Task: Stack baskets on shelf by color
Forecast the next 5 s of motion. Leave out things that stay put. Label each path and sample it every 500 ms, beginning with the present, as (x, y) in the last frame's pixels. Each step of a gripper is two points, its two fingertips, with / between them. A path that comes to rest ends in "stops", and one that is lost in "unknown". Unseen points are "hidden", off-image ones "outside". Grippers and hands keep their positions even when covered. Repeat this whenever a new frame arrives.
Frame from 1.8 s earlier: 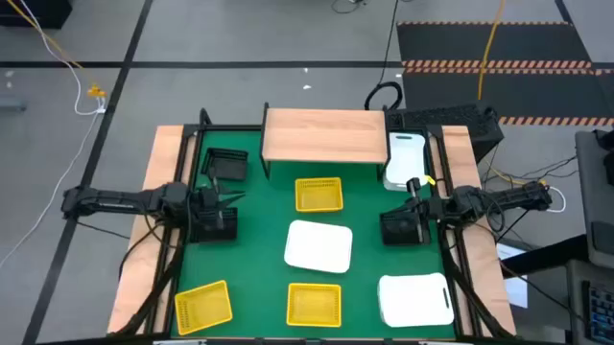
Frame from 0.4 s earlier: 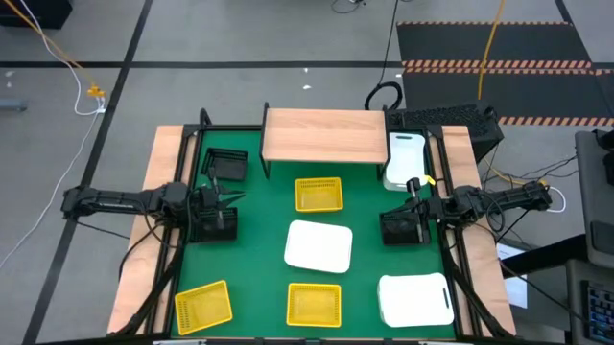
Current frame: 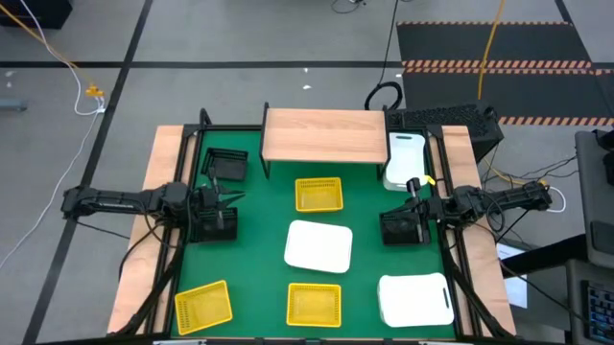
robot's left gripper: (246, 194)/(247, 196) (246, 194)/(247, 196) (246, 194)/(247, 196) (243, 186)/(243, 188) (238, 179)/(238, 181) (239, 168)/(240, 170) (258, 193)/(258, 195) (276, 198)/(276, 200) (242, 180)/(244, 183) (225, 166)/(233, 178) (228, 170)/(233, 181)
robot's right gripper: (389, 214)/(389, 214) (389, 214)/(389, 214) (390, 213)/(390, 213) (417, 192)/(417, 191) (388, 213)/(388, 212) (367, 223)/(366, 219) (358, 216)/(357, 208) (355, 184)/(358, 178) (351, 184)/(354, 178) (342, 193)/(344, 187) (342, 185)/(344, 178)

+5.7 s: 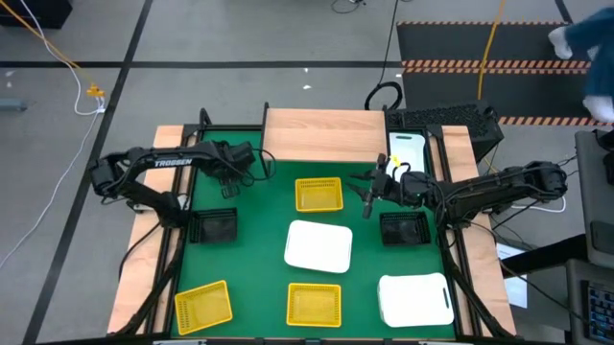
black basket: (226, 162) (229, 164) (221, 190) (213, 215) (214, 223) stops
robot's left gripper: (227, 172)/(228, 176) (226, 177)/(226, 178) (229, 204)/(229, 204) (217, 233)/(217, 233) (220, 233)/(221, 241) (229, 215)/(232, 223) (275, 199)/(280, 206) (344, 184)/(346, 193) (382, 188)/(383, 195) (399, 205)/(400, 212) (389, 206)/(391, 214)
robot's right gripper: (341, 182)/(343, 175) (341, 181)/(343, 174) (341, 181)/(343, 174) (342, 180)/(344, 173) (342, 180)/(344, 173) (339, 178)/(341, 172) (342, 180)/(344, 174) (385, 143)/(390, 138) (390, 139)/(395, 134) (395, 136)/(400, 130) (388, 139)/(392, 133)

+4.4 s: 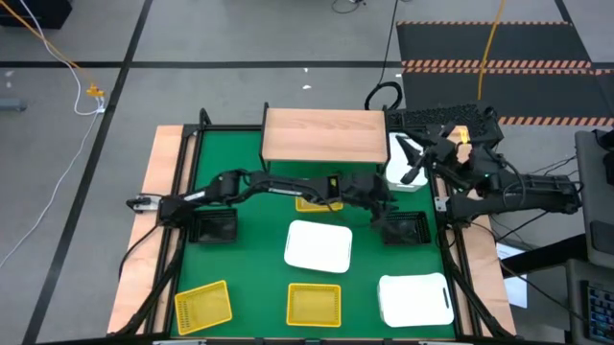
black basket: (405, 228) (405, 228) (401, 227) (395, 229) (389, 220) (357, 209) (286, 203) (234, 212) (214, 223) stops
robot's left gripper: (398, 201)/(399, 209) (390, 206)/(392, 213) (389, 212)/(390, 220) (387, 214)/(387, 218) (392, 205)/(392, 205) (355, 192)/(355, 192) (282, 173)/(282, 173) (218, 195)/(218, 195) (204, 209)/(204, 209) (213, 205)/(213, 209) (212, 199)/(217, 210)
robot's right gripper: (397, 135)/(402, 129) (388, 139)/(393, 133) (387, 140)/(392, 134) (386, 142)/(390, 135) (388, 146)/(392, 139) (412, 153)/(415, 146) (413, 156)/(415, 149) (396, 159)/(398, 152) (389, 160)/(392, 153) (387, 160)/(389, 153) (383, 162)/(386, 155)

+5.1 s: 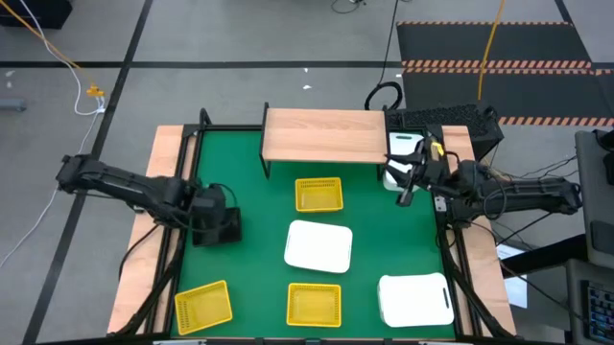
black basket: (216, 227) (221, 224) (239, 214) (242, 213) (245, 213) (242, 211) (241, 205) (251, 170) (278, 111) (283, 120) (283, 124)
black basket: (216, 227) (221, 225) (239, 215) (242, 214) (245, 214) (242, 212) (241, 206) (251, 171) (278, 112) (283, 121) (283, 125)
black basket: (216, 226) (221, 223) (239, 213) (242, 212) (245, 212) (242, 210) (241, 204) (251, 169) (278, 110) (283, 119) (283, 123)
robot's left gripper: (213, 205)/(217, 216) (213, 206)/(219, 215) (227, 210)/(230, 211) (229, 202)/(239, 212) (235, 222)/(235, 235) (238, 228)/(238, 236) (243, 232)/(243, 232) (244, 189)/(244, 190) (283, 136)/(283, 136) (286, 141)/(286, 142) (286, 145)/(286, 147)
robot's right gripper: (381, 163)/(384, 155) (378, 163)/(381, 156) (378, 163)/(381, 156) (377, 163)/(380, 156) (375, 165)/(378, 158) (375, 169)/(377, 162) (374, 169)/(376, 162) (374, 169)/(376, 162) (375, 167)/(378, 159) (369, 171)/(371, 164) (372, 165)/(374, 158)

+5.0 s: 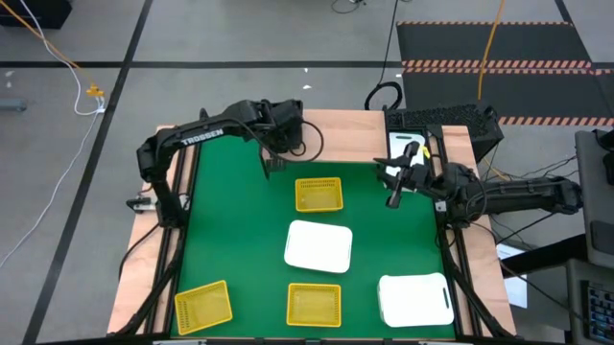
white basket: (319, 246) (319, 246) (319, 246) (319, 246) (319, 246) (319, 246) (317, 245) (311, 240) (298, 233) (277, 224) (255, 226)
robot's left gripper: (286, 145)/(286, 147) (284, 145)/(285, 149) (282, 134)/(283, 143) (290, 163)/(291, 173) (313, 205)/(314, 215) (309, 215)/(309, 224) (308, 219)/(308, 227) (308, 221)/(308, 221) (285, 209)/(285, 209) (258, 208)/(258, 208) (231, 227)/(231, 228)

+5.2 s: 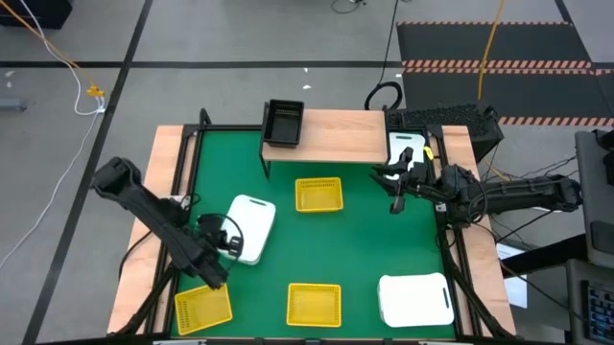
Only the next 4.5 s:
white basket: (415, 300) (415, 300) (415, 300) (415, 300) (415, 300) (415, 300) (415, 300) (410, 278) (392, 279) (365, 285)
robot's left gripper: (224, 230)/(224, 230) (218, 227)/(223, 228) (236, 201)/(243, 209) (330, 229)/(328, 237) (382, 244)/(379, 257) (394, 268)/(392, 280) (387, 267)/(389, 278) (379, 272)/(381, 282) (376, 271)/(376, 272) (370, 252)/(370, 252)
robot's right gripper: (371, 173)/(372, 167) (370, 173)/(372, 167) (369, 183)/(369, 177) (374, 173)/(374, 165) (376, 170)/(377, 163) (379, 156)/(381, 150) (377, 167)/(379, 161) stops

